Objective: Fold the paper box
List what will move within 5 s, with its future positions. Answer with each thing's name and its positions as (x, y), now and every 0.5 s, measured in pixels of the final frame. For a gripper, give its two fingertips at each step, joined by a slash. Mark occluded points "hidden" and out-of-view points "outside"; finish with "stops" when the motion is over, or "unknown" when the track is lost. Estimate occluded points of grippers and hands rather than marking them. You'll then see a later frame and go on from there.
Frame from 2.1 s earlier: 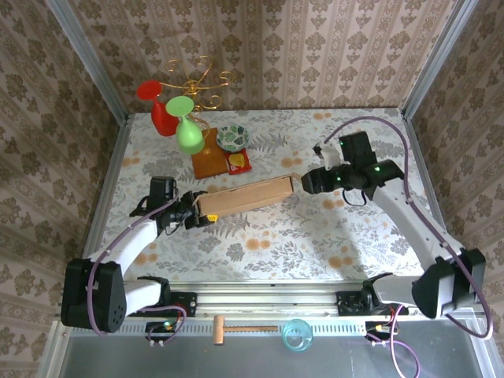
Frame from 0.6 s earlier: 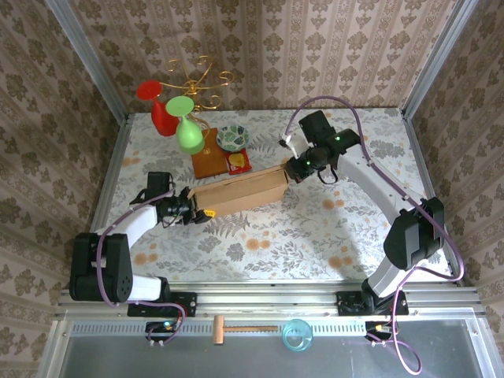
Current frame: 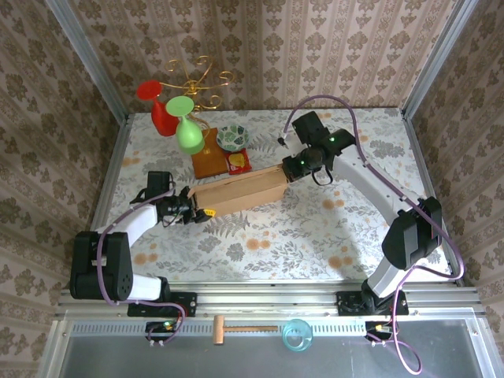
robot's left gripper: (214, 211)/(211, 198) (211, 211)/(207, 195) (201, 211)/(199, 189) (181, 228)/(185, 207) (176, 198)/(185, 193) (175, 203)/(189, 202) (185, 198)/(190, 198) (190, 198)/(190, 198) (191, 197)/(192, 197) (195, 198)/(195, 198) (196, 200)/(196, 200)

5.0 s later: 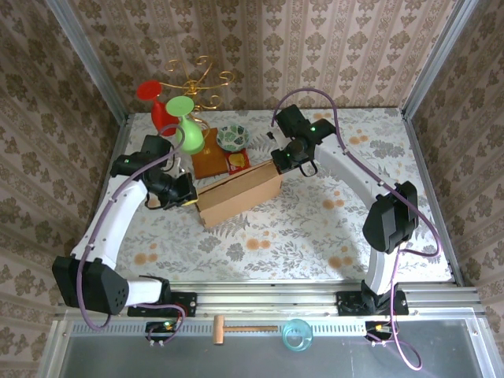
brown cardboard box: (239, 195) (239, 194) (239, 194) (239, 194) (239, 194) (239, 194) (239, 194) (238, 193) (239, 192) (246, 192) (272, 193)
robot's left gripper: (196, 200)/(196, 200) (195, 200)/(196, 200) (196, 206)/(197, 206) (196, 206)/(196, 206) (197, 206)/(197, 206) (197, 206)/(197, 206) (193, 206)/(201, 203) (185, 199)/(195, 189) (191, 203)/(195, 199) (199, 201)/(201, 199) (219, 213)/(222, 210)
robot's right gripper: (280, 166)/(280, 166) (279, 166)/(280, 166) (279, 167)/(280, 166) (281, 173)/(295, 171) (280, 156)/(291, 174) (275, 159)/(282, 177) (275, 165)/(280, 177) (275, 166)/(279, 176) (276, 167)/(279, 175) (284, 169)/(287, 175) (321, 184)/(327, 194)

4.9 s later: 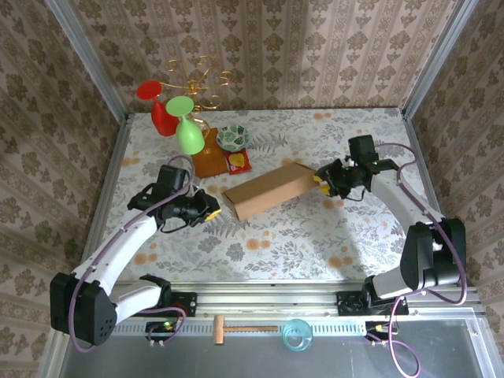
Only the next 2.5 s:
robot's left gripper: (218, 211)/(220, 209) (191, 206)/(208, 189) (116, 227)/(141, 206) (131, 214)/(159, 207) (148, 189)/(175, 186) (147, 181)/(174, 178)
robot's right gripper: (314, 179)/(319, 187) (340, 175)/(360, 197) (361, 174)/(390, 185) (338, 178)/(366, 178) (335, 180)/(362, 180) (337, 176)/(364, 176)

